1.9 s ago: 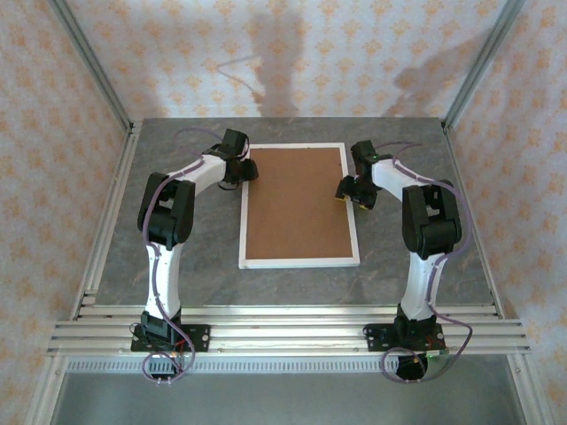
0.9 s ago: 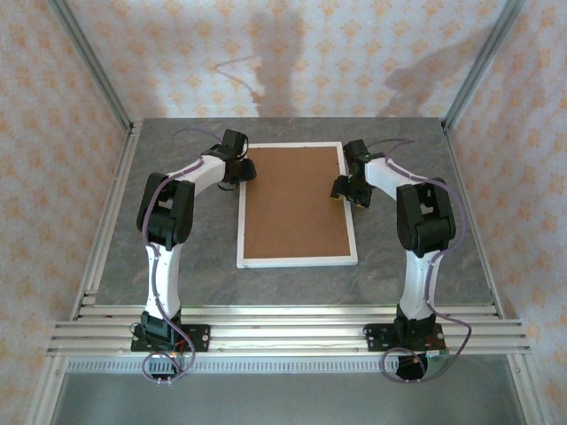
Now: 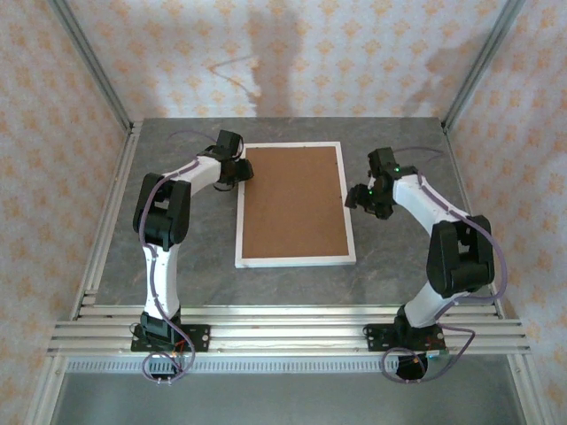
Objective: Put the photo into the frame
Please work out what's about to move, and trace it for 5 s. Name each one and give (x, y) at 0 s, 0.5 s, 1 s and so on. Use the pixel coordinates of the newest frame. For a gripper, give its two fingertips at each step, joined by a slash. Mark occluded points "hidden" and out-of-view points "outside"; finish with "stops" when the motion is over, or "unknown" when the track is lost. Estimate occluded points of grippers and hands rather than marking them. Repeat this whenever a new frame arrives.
robot's left gripper: (238, 177)/(248, 174) (238, 177)/(248, 174) (238, 177)/(248, 174) (239, 177)/(249, 174) (238, 179)/(250, 176) (230, 173)/(247, 169) (218, 158)/(236, 154) (218, 167)/(235, 163) (222, 177)/(239, 174) (226, 178)/(242, 175) (231, 180)/(246, 177)
robot's right gripper: (351, 206)/(372, 212) (346, 236)/(367, 241) (349, 239)/(370, 244) (339, 241)/(359, 245) (342, 233)/(363, 235) (339, 192)/(355, 196) (340, 187)/(344, 189) stops

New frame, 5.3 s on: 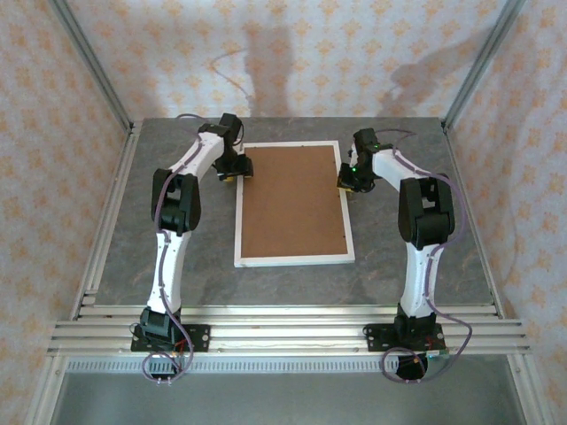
robot's left gripper: (234, 181)/(249, 178) (239, 181)/(256, 179) (223, 187)/(241, 183) (223, 195)/(240, 191) (226, 200)/(243, 196) (234, 200)/(250, 197) (233, 196)/(253, 194) (216, 224)/(236, 221) (218, 234)/(238, 230) (222, 237)/(242, 233) (230, 238)/(249, 234)

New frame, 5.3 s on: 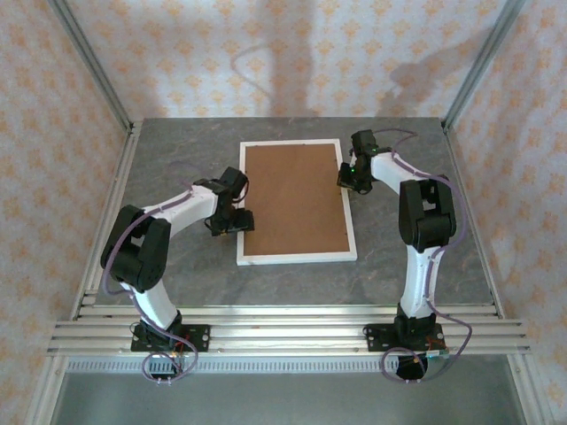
white picture frame with brown backing: (295, 201) (295, 201) (295, 202) (295, 202) (293, 201) (281, 196) (278, 195) (279, 195) (283, 198) (290, 204) (290, 204)
robot's left gripper: (226, 232)/(247, 229) (214, 201)/(241, 189) (217, 215)/(240, 200) (213, 225)/(234, 209) (212, 218)/(233, 201) (196, 213)/(218, 196) (213, 231)/(236, 215) (217, 240)/(240, 223) (222, 238)/(245, 221) stops
robot's right gripper: (341, 185)/(346, 186) (328, 196)/(347, 196) (297, 252)/(316, 241) (300, 261)/(316, 248) (298, 262)/(307, 254) (252, 248)/(264, 242) (314, 202)/(337, 205) (326, 194)/(338, 200) (335, 201)/(338, 204) (334, 200)/(353, 212) (355, 152)/(379, 157)

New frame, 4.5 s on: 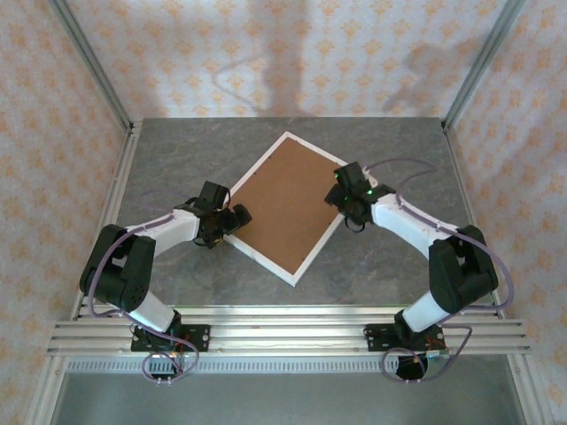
white picture frame with brown backing: (290, 204) (290, 204) (291, 197) (295, 205) (302, 209) stops
robot's left gripper: (221, 235)/(245, 218) (222, 233)/(245, 217) (219, 216)/(242, 200) (223, 197)/(246, 182) (233, 179)/(257, 167) (215, 189)/(241, 180) (215, 204)/(234, 200) (222, 209)/(239, 206) (227, 207)/(241, 205) stops
robot's right gripper: (335, 199)/(353, 211) (355, 152)/(379, 157) (345, 169)/(364, 173) (358, 203)/(375, 212) (360, 223)/(378, 235) (368, 178)/(385, 184) (368, 171)/(383, 173) (367, 176)/(381, 179) (362, 177)/(379, 180) (357, 179)/(377, 177) (363, 171)/(382, 173)

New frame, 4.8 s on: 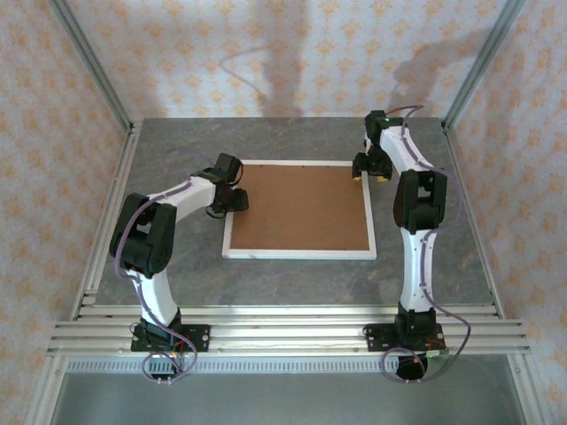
robot's right gripper: (359, 179)/(378, 180) (366, 168)/(385, 171) (371, 192)/(390, 196) (373, 217)/(392, 223) (367, 222)/(387, 227) (361, 222)/(380, 226) (359, 218)/(379, 221) (372, 212)/(392, 216) (369, 220)/(389, 224) (361, 222)/(382, 226) (355, 223)/(377, 226)

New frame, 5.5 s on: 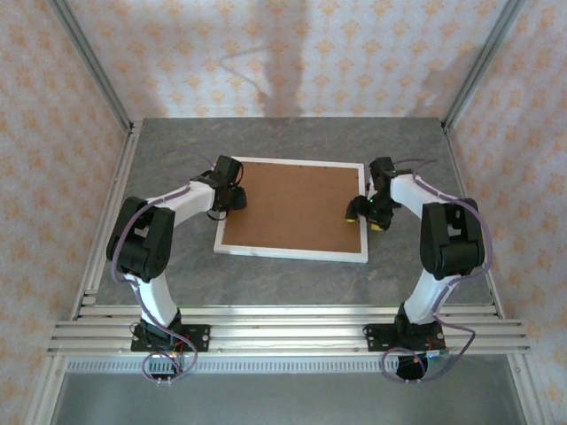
robot's left gripper: (230, 203)/(241, 201) (220, 197)/(236, 193) (209, 172)/(227, 168) (211, 176)/(228, 176) (212, 179)/(228, 179) (212, 178)/(229, 178) (214, 176)/(230, 176) (214, 174)/(230, 173) (218, 169)/(234, 169) (223, 171)/(237, 173) (229, 179)/(245, 181)
robot's right gripper: (351, 220)/(371, 226) (357, 200)/(376, 206) (361, 204)/(364, 205) (361, 204)/(364, 205) (361, 204)/(364, 205) (361, 204)/(364, 205) (360, 203)/(364, 204) (360, 203)/(363, 204) (359, 203)/(362, 204) (359, 203)/(362, 204) (366, 203)/(369, 204)

